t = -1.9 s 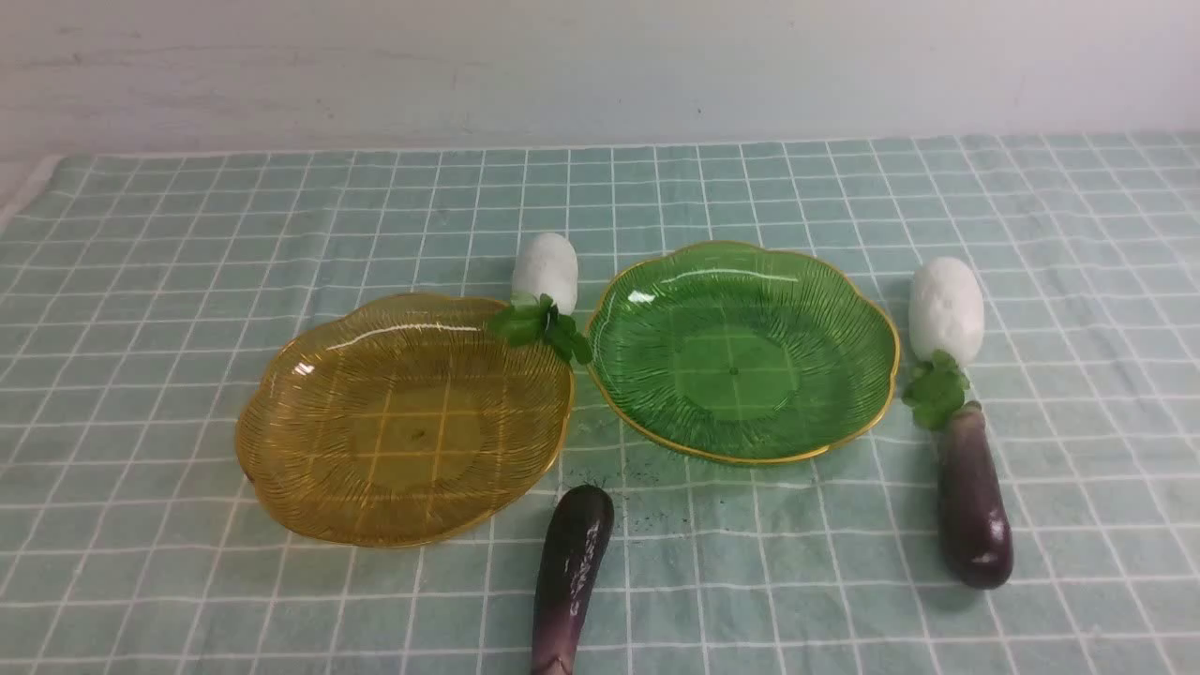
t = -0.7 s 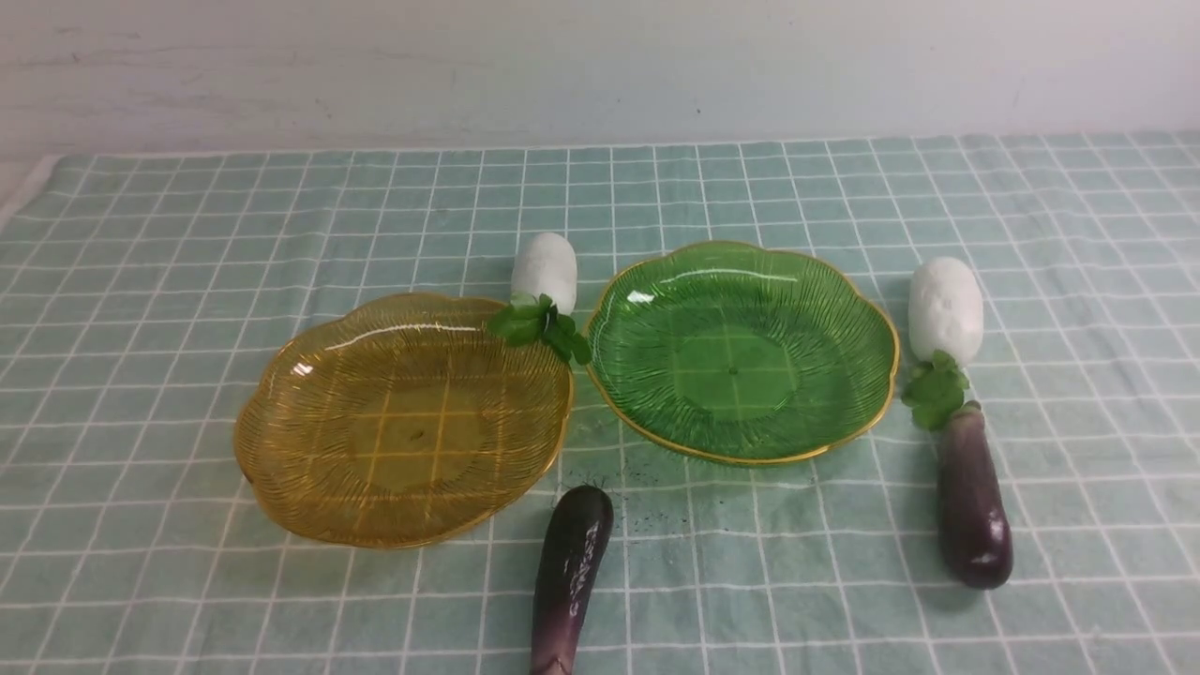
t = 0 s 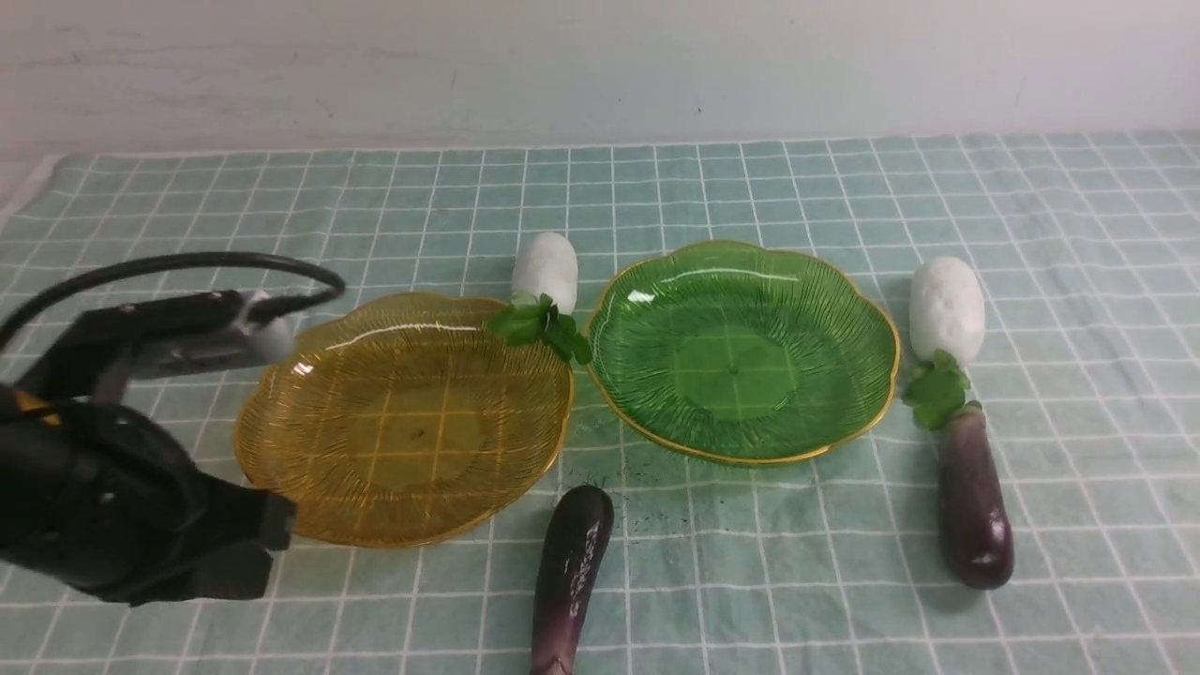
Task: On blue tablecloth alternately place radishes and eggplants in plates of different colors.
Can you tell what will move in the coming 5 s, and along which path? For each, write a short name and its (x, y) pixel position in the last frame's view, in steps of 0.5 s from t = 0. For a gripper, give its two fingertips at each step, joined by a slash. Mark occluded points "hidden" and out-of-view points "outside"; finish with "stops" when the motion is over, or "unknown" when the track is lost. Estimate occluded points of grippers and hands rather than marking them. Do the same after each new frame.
slender purple eggplant: (570, 581) (570, 581) (570, 581) (564, 587) (341, 345) (311, 369) (334, 407) (334, 430) (328, 435) stops
plump purple eggplant: (973, 501) (973, 501) (973, 501) (973, 501) (973, 501) (973, 501) (984, 460) (723, 348) (496, 354) (419, 414) (392, 426)
robot's left gripper: (256, 576)/(256, 576) (496, 548)/(499, 549) (517, 581)/(597, 603) (540, 617)/(582, 628) (280, 337)/(331, 336) (302, 388)/(343, 385) (292, 395)/(366, 389) (213, 248)/(213, 248) (184, 278)/(184, 278) (237, 272)/(237, 272) (442, 199)/(443, 199)
robot's right gripper: outside outside outside (1154, 510)/(1155, 510) (1156, 403)/(1162, 404) (964, 471)/(1047, 470) (954, 511)/(1013, 512) (653, 283)/(698, 286) (427, 365)/(472, 365) (489, 324)/(562, 324) (930, 58)/(931, 58)

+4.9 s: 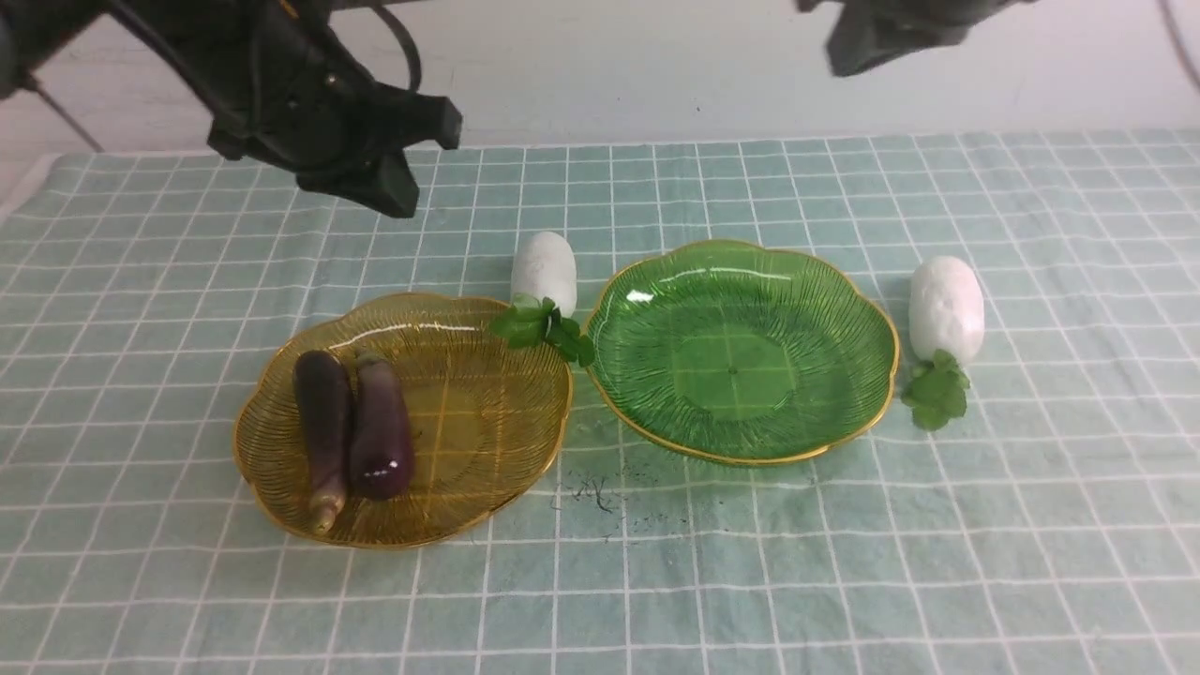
plump purple eggplant: (379, 427) (444, 422) (437, 422) (454, 422) (459, 420) stops
white radish with green leaves: (544, 292) (544, 292) (551, 298) (546, 142) (699, 264) (694, 324) (704, 361) (723, 363) (715, 361) (714, 361) (726, 362)
white radish with green leaves: (943, 332) (943, 332) (943, 332) (943, 332) (943, 332) (949, 334) (963, 303) (916, 280) (815, 330) (801, 349) (799, 349)
robot's left gripper: (414, 202)/(414, 202) (496, 232)/(546, 230) (531, 294)/(596, 281) (536, 116)/(589, 106) (696, 232)/(751, 248) (683, 294)/(763, 317) (656, 188)/(658, 189) (329, 190)/(329, 190) (160, 317)/(160, 317) (114, 336)/(114, 336) (240, 329)/(240, 329)
robot's right gripper: (848, 60)/(852, 59) (1098, 147)/(1098, 147) (1097, 152)/(1097, 152) (1102, 152)/(1102, 152) (1068, 190)/(1074, 190) (961, 271)/(1040, 287) (924, 316)/(978, 331) (862, 208)/(921, 224) (780, 299)/(853, 313) outside outside

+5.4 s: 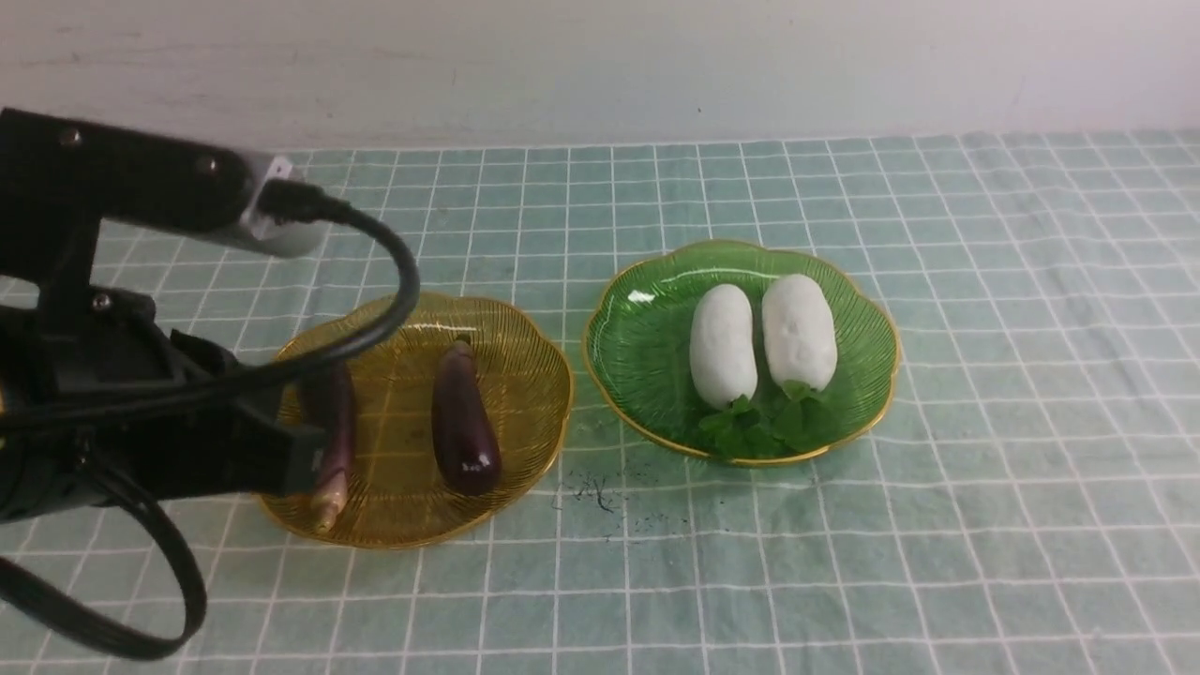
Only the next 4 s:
robot's left gripper: (268, 399)/(268, 399) (156, 437)/(156, 437) (133, 418)/(133, 418) (64, 616)/(64, 616) outside stops

